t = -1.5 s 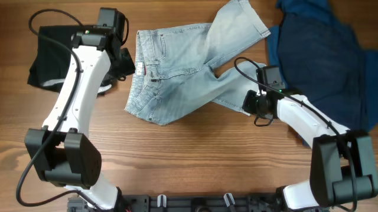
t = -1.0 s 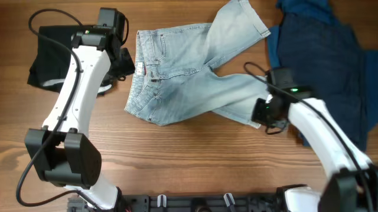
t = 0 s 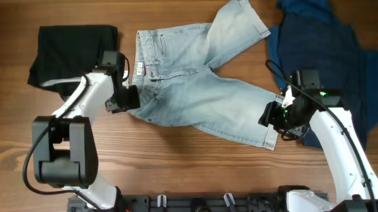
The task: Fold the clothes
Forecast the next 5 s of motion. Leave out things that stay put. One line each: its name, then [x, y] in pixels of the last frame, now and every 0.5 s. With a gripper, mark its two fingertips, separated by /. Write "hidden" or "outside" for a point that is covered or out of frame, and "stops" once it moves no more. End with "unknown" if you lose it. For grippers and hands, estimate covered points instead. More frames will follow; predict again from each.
light blue denim shorts: [200, 81] [194, 87] [189, 92] [189, 92] [189, 92] [189, 92] [187, 92] [184, 88] [180, 80] [175, 72] [170, 65]
robot's left gripper: [126, 109]/[139, 107] [120, 126]/[120, 126] [114, 124]/[118, 121] [125, 121]/[129, 119] [122, 129]/[129, 123] [120, 140]/[133, 122] [126, 129]/[126, 128] [111, 124]/[111, 124] [111, 107]/[111, 106] [108, 77]/[109, 76] [100, 74]/[115, 52]
robot's right gripper: [260, 122]/[276, 129] [259, 114]/[275, 121] [254, 144]/[268, 155] [256, 148]/[265, 159] [255, 144]/[256, 145] [254, 142]/[255, 143] [251, 131]/[252, 132] [267, 141]/[269, 142] [253, 73]/[254, 74] [245, 48]/[246, 49] [227, 29]/[247, 36]

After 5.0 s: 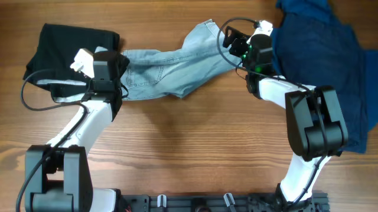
light blue denim shorts: [170, 65] [169, 65] [168, 65] [168, 65] [168, 65] [168, 65] [168, 65] [168, 65] [170, 65] [174, 66] [178, 67]
robot's left gripper: [100, 74]/[115, 52] [104, 80]/[118, 70] [117, 83]/[117, 83] [117, 83]/[117, 83] [113, 82]/[113, 82] [107, 84]/[107, 84] [107, 86]/[107, 86] [108, 89]/[108, 89] [108, 90]/[108, 90] [132, 65]/[133, 64] [137, 73]/[137, 73]
robot's right gripper: [227, 29]/[247, 36] [209, 53]/[217, 49] [198, 61]/[199, 61] [204, 9]/[205, 9] [163, 64]/[163, 64] [181, 21]/[183, 21] [234, 36]/[256, 39] [233, 52]/[247, 52] [249, 63]/[249, 63] [264, 63]/[264, 63] [239, 46]/[239, 46]

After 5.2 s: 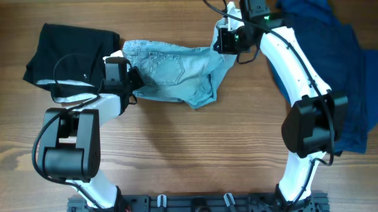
light blue denim shorts: [180, 67] [170, 68] [159, 69] [159, 69] [158, 69] [158, 69] [163, 70] [151, 51] [120, 21] [81, 11] [59, 22]
robot's left gripper: [136, 74]/[136, 74] [136, 74]/[136, 74] [134, 76]/[134, 76] [91, 72]/[92, 71] [102, 71]/[115, 65] [109, 64]/[126, 61] [129, 68]/[143, 66] [161, 72]/[161, 72] outside outside [41, 6]/[41, 6]
robot's right gripper: [215, 47]/[216, 47] [174, 41]/[175, 41] [139, 57]/[139, 56] [132, 51]/[138, 49] [181, 46]/[204, 45] [217, 45]/[240, 45] [217, 45]/[240, 45] [217, 45]/[240, 45] [217, 44]/[240, 44] [219, 46]/[243, 45] [219, 47]/[243, 45]

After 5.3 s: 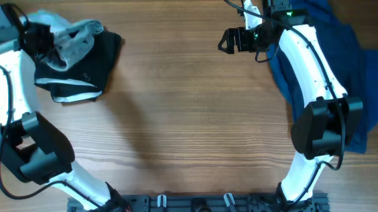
light blue denim shorts: [64, 40] [60, 58] stops
robot's left gripper: [53, 38]/[53, 35] [58, 101]/[66, 75] [48, 13]/[78, 10] [76, 44]/[100, 43] [47, 10]/[82, 9] [37, 12]/[75, 10] stops
robot's right gripper: [219, 47]/[243, 45] [219, 47]/[243, 45] [219, 45]/[243, 44] [220, 43]/[244, 41] [236, 6]/[266, 1] outside [341, 48]/outside [289, 82]/[332, 78] [271, 105]/[304, 103] [268, 108]/[299, 107] [268, 108]/[299, 107]

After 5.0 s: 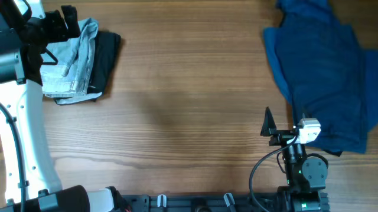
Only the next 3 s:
robot's left gripper: [37, 12]/[75, 10] [39, 60]/[86, 61] [92, 87]/[127, 94] [99, 105]/[132, 112] [104, 109]/[134, 114] stops

